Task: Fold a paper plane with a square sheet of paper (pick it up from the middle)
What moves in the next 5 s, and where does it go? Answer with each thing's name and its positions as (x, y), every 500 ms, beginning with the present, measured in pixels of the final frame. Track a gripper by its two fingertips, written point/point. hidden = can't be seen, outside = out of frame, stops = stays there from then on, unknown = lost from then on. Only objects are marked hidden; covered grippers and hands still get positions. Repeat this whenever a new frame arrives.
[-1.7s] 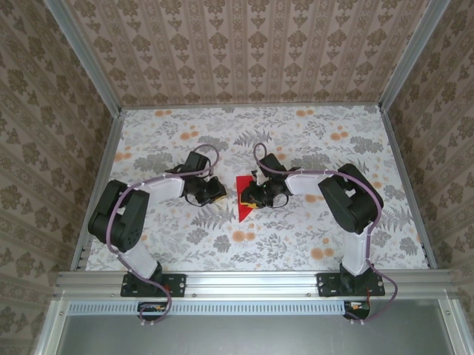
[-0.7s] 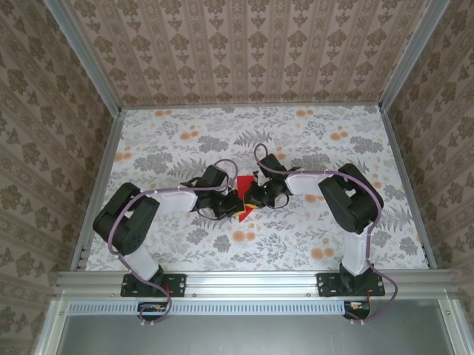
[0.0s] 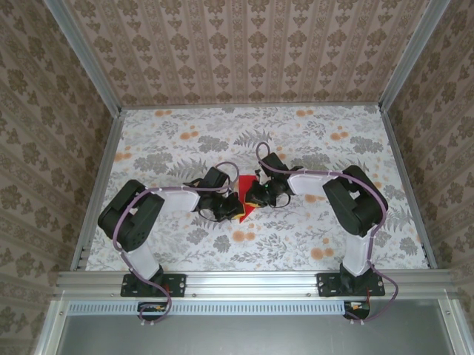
robot's right gripper: (246, 202)/(248, 203) (249, 204)/(251, 205) (251, 204)/(253, 205) (251, 204)/(253, 205) (252, 205)/(253, 205) (252, 205)/(253, 205) (251, 205)/(253, 205) (251, 204)/(253, 205) (250, 203)/(252, 203) (250, 207)/(251, 207) (266, 192)/(267, 192)

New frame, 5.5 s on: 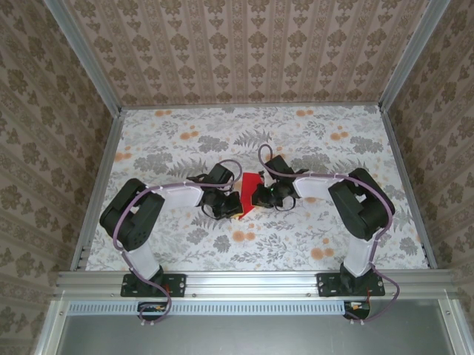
robot's left gripper: (240, 214)/(240, 214) (240, 214)/(240, 214) (239, 213)/(239, 213) (246, 206)/(246, 206) (246, 209)/(246, 209) (244, 212)/(244, 212) (239, 218)/(239, 218) (239, 205)/(239, 205) (240, 199)/(240, 199) stops
robot's right gripper: (253, 204)/(254, 204) (267, 193)/(268, 193) (251, 198)/(252, 198) (251, 201)/(252, 202) (251, 201)/(252, 201) (251, 201)/(253, 201) (251, 201)/(253, 201) (249, 194)/(253, 196) (259, 192)/(267, 195) (256, 194)/(263, 198) (250, 191)/(255, 194)

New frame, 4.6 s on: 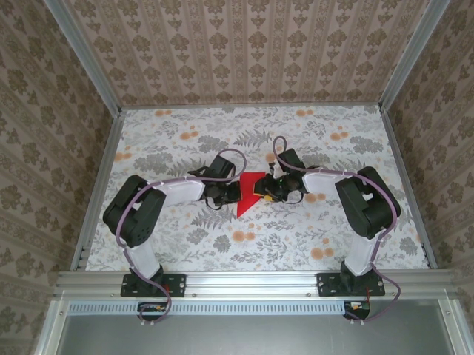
red folded paper: (250, 189) (251, 188) (251, 186) (253, 186) (257, 186) (261, 185) (261, 185) (261, 185) (262, 188) (263, 192) (264, 193)
robot's left gripper: (238, 198)/(238, 198) (236, 197)/(236, 197) (233, 196)/(236, 195) (224, 182)/(240, 181) (234, 181)/(251, 189) (243, 183)/(254, 195) (248, 191)/(254, 199) (247, 189)/(252, 196) (249, 194)/(251, 196) (252, 199)/(253, 200) (255, 202)/(256, 202)
robot's right gripper: (254, 193)/(261, 197) (249, 192)/(254, 195) (251, 192)/(251, 193) (257, 180)/(257, 180) (259, 182)/(259, 182) (261, 186)/(261, 186) (259, 184)/(259, 185) (260, 184)/(261, 185) (261, 182)/(264, 187) (266, 183)/(272, 189) (266, 182)/(273, 189)

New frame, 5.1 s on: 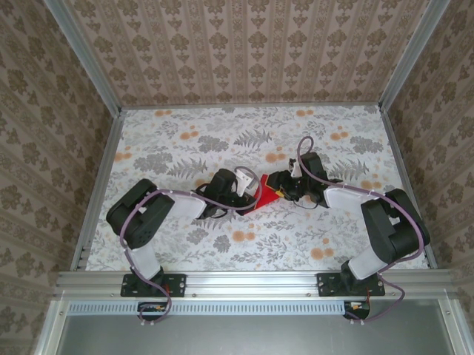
robot's left gripper: (255, 201)/(256, 202) (255, 201)/(256, 201) (254, 201)/(256, 202) (255, 201)/(256, 202) (254, 200)/(258, 201) (245, 186)/(252, 186) (252, 194)/(256, 194) (256, 198)/(259, 197) (256, 198)/(258, 197) (255, 199)/(256, 199) (252, 199)/(253, 198)

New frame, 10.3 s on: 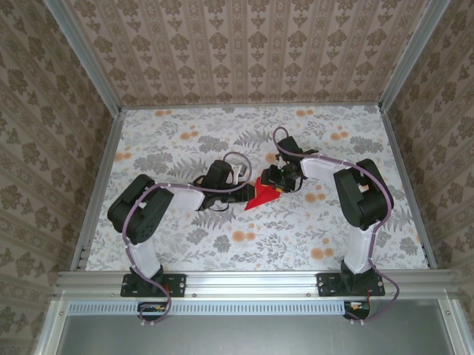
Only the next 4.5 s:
robot's right gripper: (264, 184)/(275, 189) (267, 186)/(275, 189) (268, 186)/(276, 190) (267, 186)/(276, 190) (267, 186)/(276, 190) (267, 187)/(276, 191) (265, 184)/(275, 189) (264, 178)/(267, 180) (259, 189)/(260, 189) (268, 184)/(269, 184)

